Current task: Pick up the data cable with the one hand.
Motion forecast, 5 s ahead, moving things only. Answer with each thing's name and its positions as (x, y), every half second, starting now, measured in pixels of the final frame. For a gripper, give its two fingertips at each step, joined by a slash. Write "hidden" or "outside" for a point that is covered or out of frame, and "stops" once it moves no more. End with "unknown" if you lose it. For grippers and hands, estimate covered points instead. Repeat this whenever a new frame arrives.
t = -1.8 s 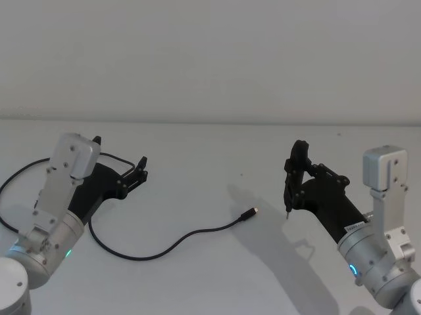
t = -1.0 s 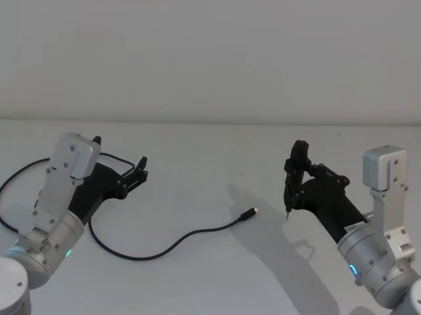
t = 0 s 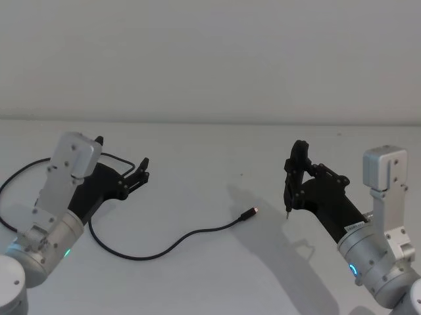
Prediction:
left gripper: (101, 137)/(147, 159) (117, 143)/(158, 169) (137, 166)/(173, 195) (150, 182)/(182, 211) (160, 196)/(191, 224) (169, 206)/(198, 234) (174, 209)/(202, 237) (177, 212)/(203, 242) (181, 216)/(199, 237) (184, 222)/(194, 232) (185, 225)/(189, 229)

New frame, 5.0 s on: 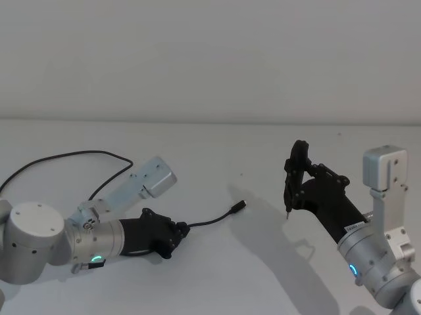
black data cable: (105, 204) (105, 199) (105, 194) stops
black screwdriver: (295, 175) (298, 161) (301, 127) (285, 126) (269, 126) (259, 126) (263, 124) (268, 124) (269, 127) (267, 128) (265, 129)
left gripper: (185, 225)/(189, 229) (184, 216)/(187, 220) (184, 205)/(187, 210) (184, 202)/(187, 207) stops
right gripper: (289, 163)/(305, 160) (293, 148)/(310, 146) (296, 114)/(314, 112) (281, 112)/(299, 111) (266, 111)/(283, 111) (256, 112)/(272, 111) (260, 109)/(277, 109) (265, 110)/(281, 110) (266, 112)/(282, 112) (264, 113)/(280, 113) (262, 114)/(278, 114)

